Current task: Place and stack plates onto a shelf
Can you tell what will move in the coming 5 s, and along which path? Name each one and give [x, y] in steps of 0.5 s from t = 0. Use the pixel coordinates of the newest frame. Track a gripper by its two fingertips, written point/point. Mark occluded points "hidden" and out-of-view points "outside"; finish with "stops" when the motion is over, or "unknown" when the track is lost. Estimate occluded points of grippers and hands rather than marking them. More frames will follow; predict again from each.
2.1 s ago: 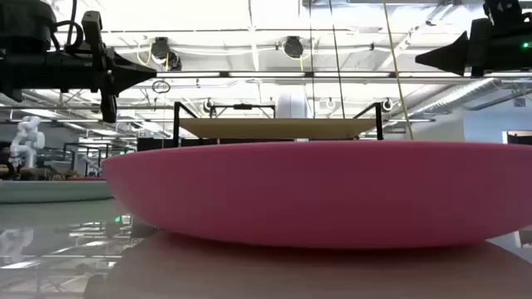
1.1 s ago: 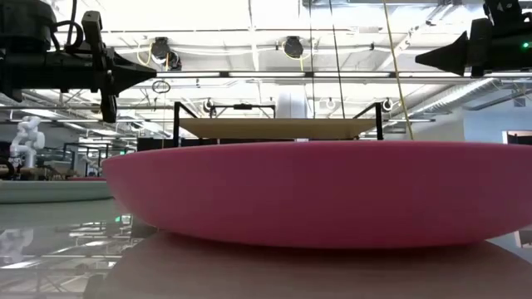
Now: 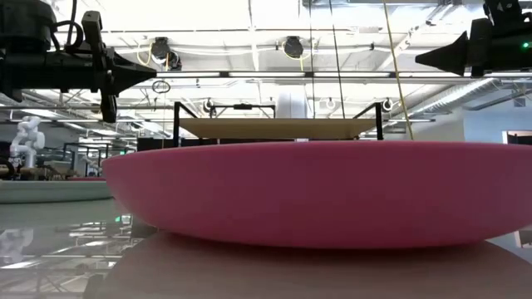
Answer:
robot's right gripper: [418, 62]/[418, 62] [418, 62]/[418, 62] [418, 61]/[418, 61] [418, 60]/[418, 60] [418, 60]/[418, 60] [419, 51]/[419, 51] [418, 22]/[418, 22] outside outside [408, 72]/[408, 72] [434, 121]/[428, 126]

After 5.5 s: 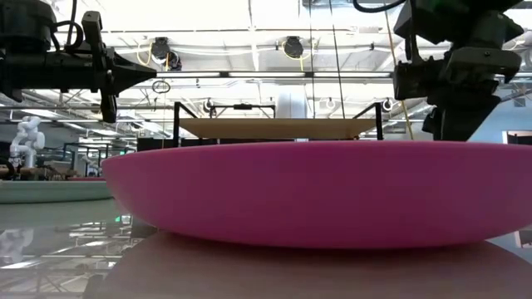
orange plate: hidden hidden hidden hidden [424, 159] [401, 131] [363, 83] [325, 35] [322, 73] [319, 107] [321, 115]
robot's left gripper: [157, 73]/[157, 73] [157, 73]/[157, 73] [157, 73]/[157, 73] [157, 72]/[157, 72] [157, 71]/[157, 71] [157, 71]/[157, 71] [157, 70]/[157, 69] [160, 57]/[160, 57] [161, 50]/[161, 49] stops
robot's right gripper: [445, 155]/[440, 161] [446, 170]/[442, 175] [455, 195]/[451, 197] [445, 185]/[445, 185] [437, 174]/[437, 174] [406, 73]/[406, 74] outside outside [308, 64]/[308, 64] [310, 93]/[310, 93] [311, 106]/[311, 106]

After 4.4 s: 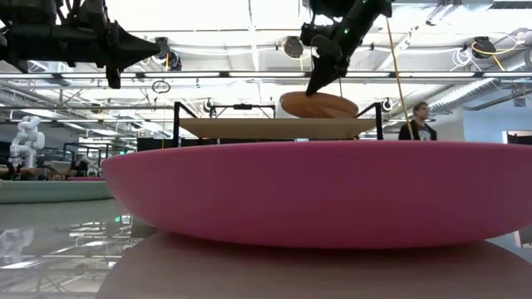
grey-green plate: [55, 191] [55, 191] [55, 191] [55, 191] [55, 191] [55, 191] [55, 191] [55, 191] [55, 186] [74, 144] [156, 39]
robot's left gripper: [161, 50]/[161, 50] [161, 50]/[161, 49] [161, 50]/[161, 49] [162, 58]/[162, 58] [156, 38]/[156, 38] [107, 57]/[107, 57] [76, 132]/[70, 129] [58, 175]/[46, 175] [46, 197]/[37, 201] [43, 145]/[42, 145] outside
robot's right gripper: [310, 92]/[310, 92] [312, 106]/[312, 106] [303, 90]/[305, 92] outside/[323, 1] outside outside outside outside outside outside outside

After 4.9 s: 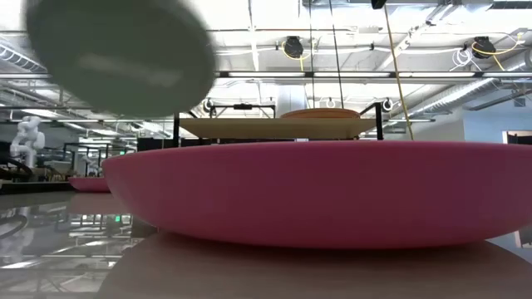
grey-green plate: [121, 49] [254, 12] [290, 50] [317, 69] [322, 82] [320, 99] [319, 109] stops
robot's left gripper: outside [221, 13]/[220, 14] [270, 60]/[269, 61] [293, 84]/[292, 85] [299, 98]/[298, 99] [300, 95]/[296, 100] [292, 92]/[285, 99] outside outside outside outside
robot's right gripper: outside outside outside outside outside outside outside outside outside outside outside/[364, 2]

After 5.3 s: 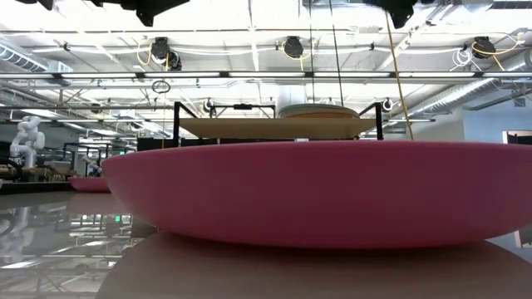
robot's left gripper: outside outside [189, 2]/outside [189, 4]/outside [189, 5]/outside [189, 6]/outside [189, 9]/outside stops
robot's right gripper: outside outside [362, 24]/[368, 29] [363, 27]/[357, 35] [362, 108]/[351, 103] [372, 163]/[356, 151] [359, 181]/[344, 167] [353, 174]/[352, 173] [341, 114]/[341, 114] [346, 128]/[333, 118] [352, 160]/[333, 149]

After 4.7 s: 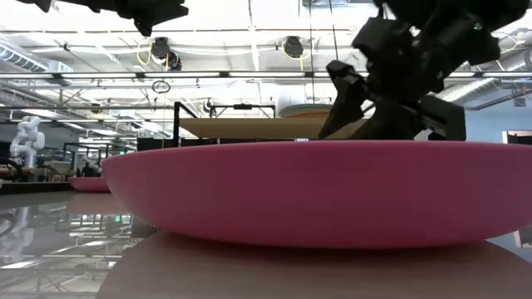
beige plate: hidden hidden hidden [288, 101] [288, 25] [298, 17] [261, 34] [246, 69] [268, 78] [310, 92] [318, 106]
robot's left gripper: [188, 11]/outside [188, 11]/outside [188, 11]/[184, 0] [188, 12]/[184, 1] [188, 12]/[184, 1] [188, 12]/[184, 0] [190, 1]/outside outside outside stops
robot's right gripper: [344, 152]/[326, 138] [352, 164]/[334, 153] [351, 198]/[335, 187] [334, 129]/[334, 129] outside [312, 5]/[312, 5] [267, 27]/[267, 27] [245, 89]/[245, 89] [276, 66]/[276, 66] [326, 84]/[326, 84] [331, 103]/[331, 103]

